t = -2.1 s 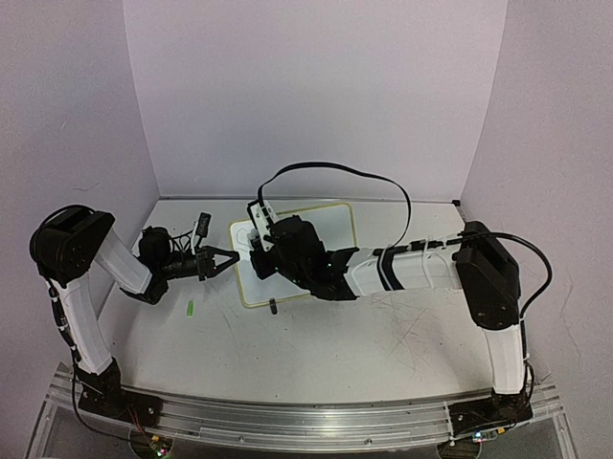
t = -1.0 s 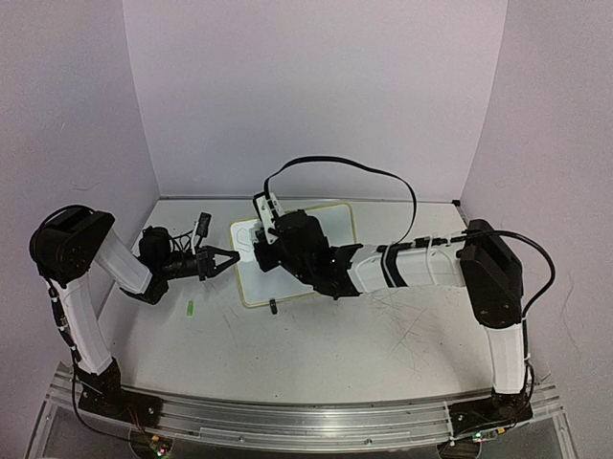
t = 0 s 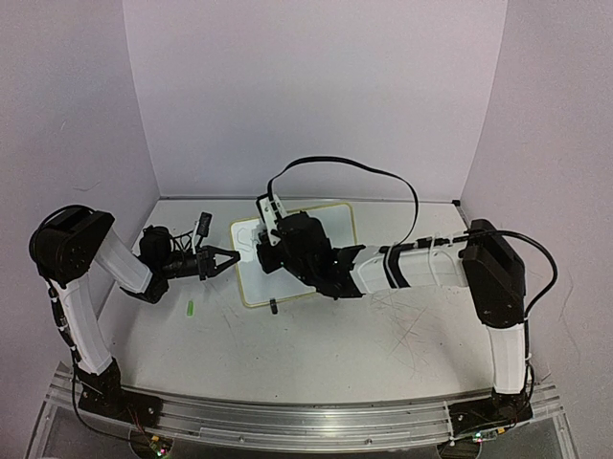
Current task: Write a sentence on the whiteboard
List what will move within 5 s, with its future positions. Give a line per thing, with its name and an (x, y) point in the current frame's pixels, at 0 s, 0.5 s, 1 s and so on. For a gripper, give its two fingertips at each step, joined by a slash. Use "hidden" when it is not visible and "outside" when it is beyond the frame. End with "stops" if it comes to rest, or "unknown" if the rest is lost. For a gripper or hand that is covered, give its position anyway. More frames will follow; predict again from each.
green marker: (262, 237) (265, 239) (268, 242) (272, 234) (271, 224) (271, 218) (272, 222) (273, 224) (274, 226) (275, 227) (275, 231)
right gripper: (259, 238)/(262, 234) (262, 240)/(265, 237) (265, 243)/(268, 239) (269, 235)/(273, 231) (268, 225)/(272, 221) (268, 219)/(272, 215) (270, 223)/(273, 219) (270, 225)/(274, 221) (271, 227)/(275, 223) (272, 228)/(276, 224) (272, 232)/(276, 228)

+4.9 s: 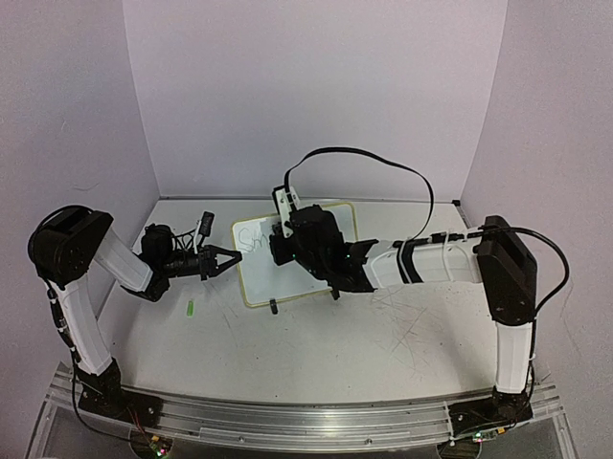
green marker: (275, 229) (276, 239) (282, 235) (282, 219) (282, 217) (282, 217) (281, 219) (283, 229) (286, 235) (290, 226) (289, 225)
right gripper: (272, 229)/(276, 226) (273, 240)/(277, 236) (279, 236)/(283, 232) (279, 220)/(283, 217) (279, 218)/(283, 215) (279, 218)/(283, 214) (278, 220)/(282, 216) (280, 230)/(284, 226) (283, 236)/(287, 233) (287, 227)/(291, 223) (287, 225)/(290, 222)

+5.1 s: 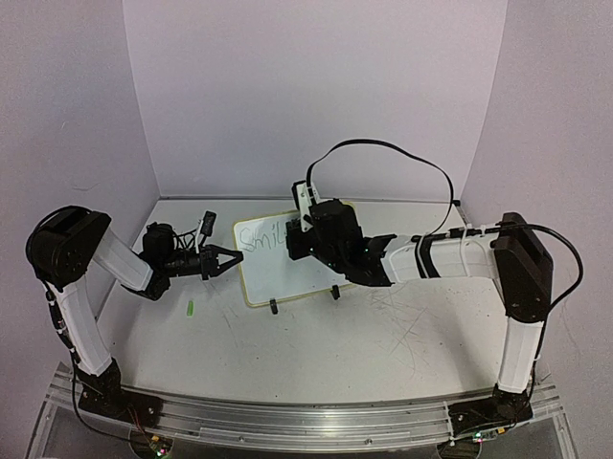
green marker: (289, 225) (291, 224) (292, 223) (294, 223) (288, 222) (288, 237) (296, 235) (307, 228) stops
right gripper: (286, 226)/(290, 222) (288, 225)/(292, 221) (289, 224)/(293, 221) (291, 224)/(295, 220) (285, 223)/(289, 219) (285, 238)/(289, 234) (293, 236)/(297, 232) (303, 228)/(307, 224) stops

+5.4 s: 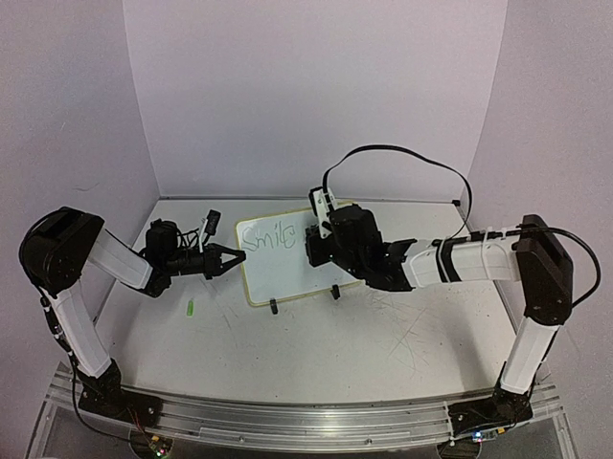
green marker: (309, 232) (307, 231) (304, 230) (305, 231) (311, 225) (320, 215) (318, 223) (317, 231) (317, 222) (319, 215) (318, 215)
right gripper: (306, 232)/(310, 229) (304, 231)/(308, 228) (301, 230)/(305, 227) (302, 231)/(306, 227) (308, 225)/(312, 221) (317, 215)/(321, 211) (316, 223)/(319, 220) (313, 231)/(317, 228) (314, 222)/(318, 219) (316, 215)/(320, 211) (315, 215)/(319, 211)

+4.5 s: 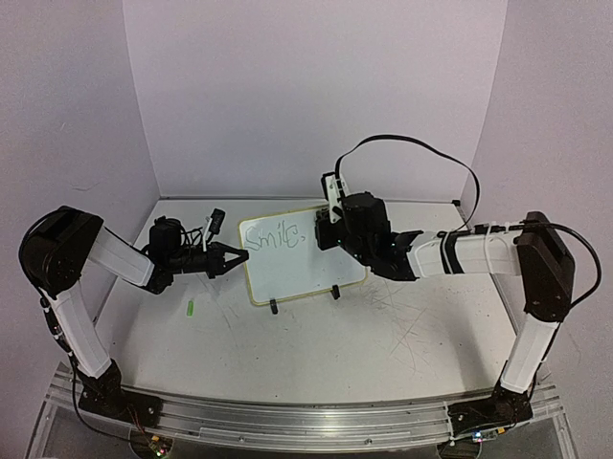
green marker: (319, 215) (318, 215) (317, 217) (318, 222) (321, 228) (319, 229) (317, 228) (324, 223) stops
right gripper: (316, 215)/(320, 211) (315, 215)/(319, 211) (314, 217)/(318, 213) (315, 222)/(319, 218) (319, 228)/(322, 224) (317, 229)/(320, 226) (314, 228)/(318, 224) (321, 223)/(325, 219) stops

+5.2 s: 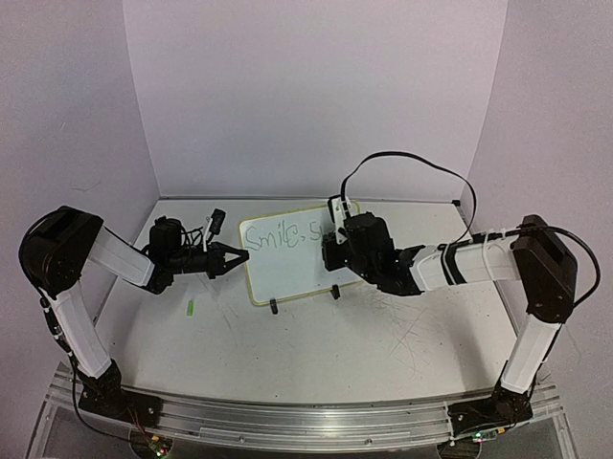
green marker: (327, 237) (327, 225) (327, 216) (325, 214) (329, 219) (327, 223) (337, 215) (341, 214) (338, 220) (336, 221) (333, 213)
right gripper: (324, 238)/(328, 234) (324, 225)/(328, 222) (324, 216)/(328, 212) (322, 214)/(326, 210) (326, 220)/(330, 216) (324, 224)/(328, 220) (334, 215)/(338, 212) (338, 214)/(342, 210) (335, 220)/(338, 216) (333, 221)/(337, 217) (330, 213)/(334, 209)

